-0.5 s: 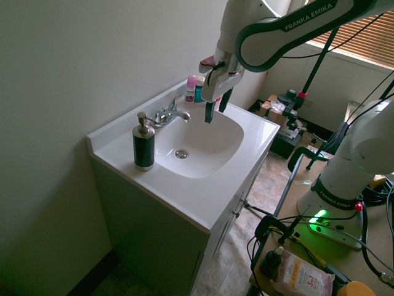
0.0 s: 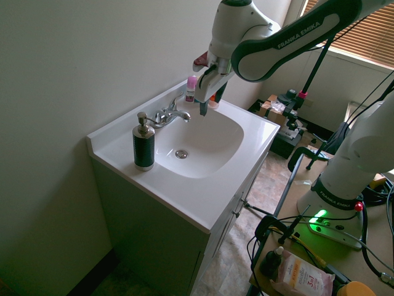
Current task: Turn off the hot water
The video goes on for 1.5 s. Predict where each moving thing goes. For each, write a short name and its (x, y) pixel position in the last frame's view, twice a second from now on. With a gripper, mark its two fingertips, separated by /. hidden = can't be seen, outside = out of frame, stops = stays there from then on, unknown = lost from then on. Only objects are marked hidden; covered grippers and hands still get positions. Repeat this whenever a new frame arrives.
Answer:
white robot gripper with black fingers: (203, 115)/(217, 102) (182, 115)/(196, 100) (168, 117)/(182, 102) (154, 120)/(170, 105)

